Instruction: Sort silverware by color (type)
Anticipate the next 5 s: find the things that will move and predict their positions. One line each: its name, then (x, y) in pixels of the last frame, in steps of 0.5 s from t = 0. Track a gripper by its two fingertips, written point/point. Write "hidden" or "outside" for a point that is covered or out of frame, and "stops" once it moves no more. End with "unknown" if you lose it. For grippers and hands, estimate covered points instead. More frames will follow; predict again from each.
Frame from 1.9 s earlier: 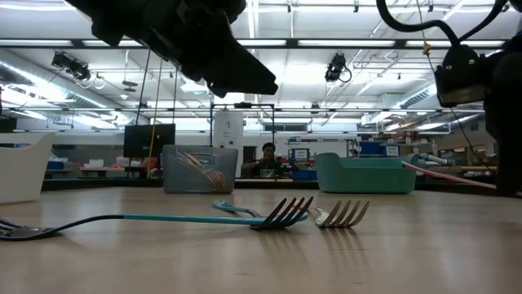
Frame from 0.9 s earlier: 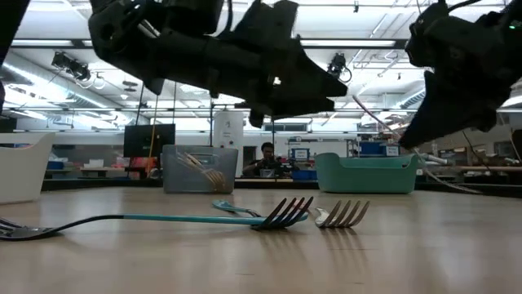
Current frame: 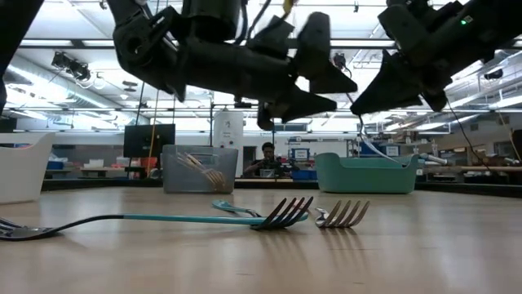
pink-handled fork: (361, 121) (356, 115) (352, 111) (349, 110) (351, 109) (341, 120) (303, 101) (232, 65) (126, 46) (75, 43) (23, 40)
robot's left gripper: (336, 105)/(356, 87) (336, 103)/(355, 88) (341, 98)/(349, 91) (351, 92)/(352, 92) (358, 96)/(358, 96) (358, 115)/(359, 114) (324, 91)/(324, 90) (253, 68)/(253, 67) (150, 58)/(149, 57) (59, 61)/(58, 60) outside
robot's right gripper: (353, 112)/(353, 112) (348, 106)/(348, 106) (345, 103)/(346, 103) (343, 104)/(345, 105) (350, 101)/(355, 108) (376, 100)/(379, 110) (381, 102)/(383, 111) (379, 102)/(382, 110) (366, 92)/(370, 96) (359, 96)/(364, 97) (361, 100)/(366, 101)

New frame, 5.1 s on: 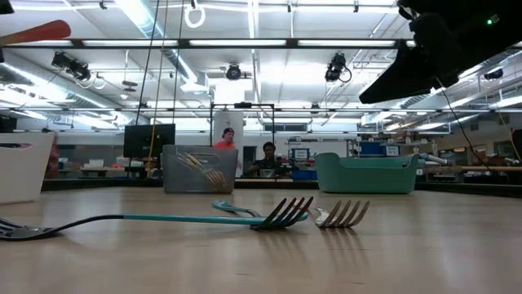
pink-handled fork: (13, 39) (13, 49) (8, 82) hidden hidden hidden hidden hidden hidden hidden hidden
robot's left gripper: outside outside outside outside outside outside outside (25, 121)/(25, 114) (39, 140)/(39, 131) (45, 153)/(44, 141) (113, 135)/(110, 121)

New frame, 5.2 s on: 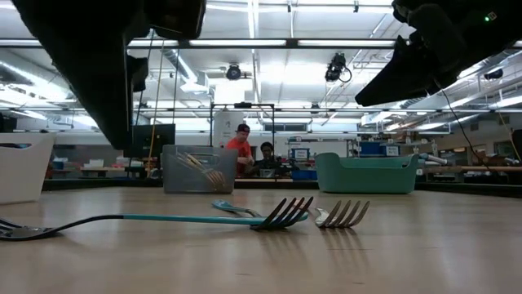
teal-handled fork: (145, 220) (145, 220) (143, 219) (141, 218) (139, 214) (136, 196) (156, 164) (191, 138) (223, 131) (251, 131) (294, 112)
robot's left gripper: (121, 147)/(116, 134) (123, 184)/(115, 180) (127, 207)/(110, 209) (116, 233)/(104, 238) (92, 224)/(90, 225) (102, 199)/(100, 199) (144, 176)/(143, 176) (186, 137)/(185, 137) (213, 138)/(213, 139) (241, 138)/(241, 138) (288, 120)/(288, 121)
robot's right gripper: (356, 101)/(361, 104) (356, 100)/(361, 103) (356, 100)/(360, 103) (356, 99)/(360, 102) (356, 99)/(360, 102) (355, 98)/(359, 102) (355, 98)/(360, 102) (356, 100)/(360, 103) (358, 100)/(361, 104) (368, 102)/(369, 106) (407, 132)/(405, 138)

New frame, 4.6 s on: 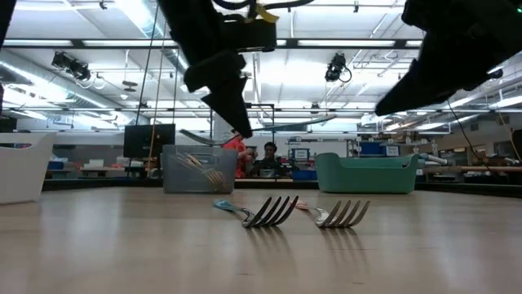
teal-handled fork: (256, 131) (303, 107) (308, 103) (313, 98) (317, 96) (318, 91) (317, 74) (325, 66) (328, 62) stops
robot's left gripper: (248, 136)/(249, 137) (295, 115)/(295, 115) (320, 89)/(321, 89) (326, 78)/(326, 78) (310, 104)/(310, 105) (311, 100)/(311, 100) (317, 79)/(317, 79) (329, 66)/(329, 66) (333, 62)/(334, 61) (337, 56)/(338, 55) (327, 64)/(331, 62)
robot's right gripper: (375, 109)/(375, 113) (414, 137)/(412, 144) (405, 119)/(406, 124) (386, 107)/(392, 112) (342, 68)/(345, 68) (334, 74)/(333, 65) (341, 68)/(337, 51) (341, 64)/(337, 51) (340, 60)/(338, 55) (339, 58)/(339, 58) (338, 61)/(338, 61)

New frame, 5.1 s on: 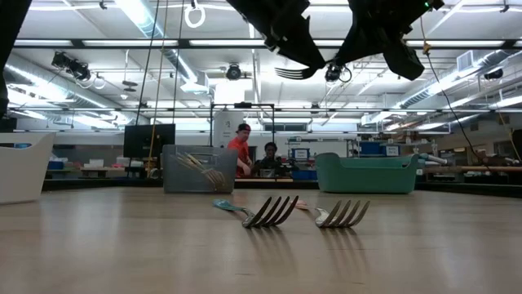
teal-handled fork: (329, 61) (343, 69) (354, 89) (363, 107) (365, 121) (365, 131) (365, 142) (367, 149) (370, 156) (371, 158) (372, 164)
robot's left gripper: (319, 68)/(324, 67) (301, 62)/(305, 61) (286, 71)/(288, 72) (270, 83)/(271, 85) (252, 118)/(252, 122) (241, 126)/(241, 129) (237, 127)/(236, 130) stops
robot's right gripper: (339, 61)/(338, 60) (350, 68)/(350, 67) (355, 87)/(355, 87) (366, 109)/(366, 109) (371, 123)/(371, 123) (364, 131)/(364, 131) (362, 143)/(362, 143) (362, 149)/(362, 149) (361, 155)/(361, 155) (363, 159)/(363, 159) (366, 165)/(367, 163)

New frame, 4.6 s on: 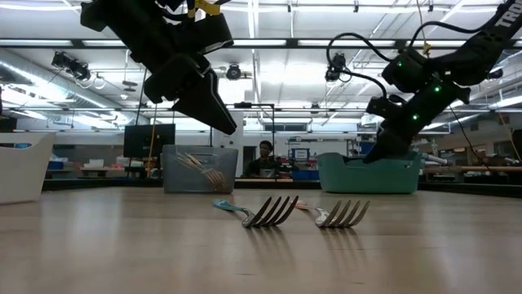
teal-handled fork: (371, 158) (372, 165) (373, 172) hidden hidden hidden hidden hidden hidden hidden hidden
robot's left gripper: (235, 129)/(234, 132) (235, 130)/(233, 133) (232, 132)/(225, 133) (231, 129)/(221, 127) (231, 108)/(213, 108) (235, 120)/(215, 119) (233, 114)/(211, 111) (241, 105)/(219, 102) (236, 134)/(210, 131) (246, 159)/(221, 162) (251, 142)/(225, 144)
robot's right gripper: (364, 160)/(364, 160) (366, 165)/(367, 163) (363, 162)/(365, 160) (350, 152)/(351, 151) (343, 141)/(345, 139) (334, 116)/(335, 117) (336, 98)/(337, 102) (333, 99)/(333, 106) (353, 118)/(352, 122) (367, 112)/(364, 117) (379, 105)/(373, 111)

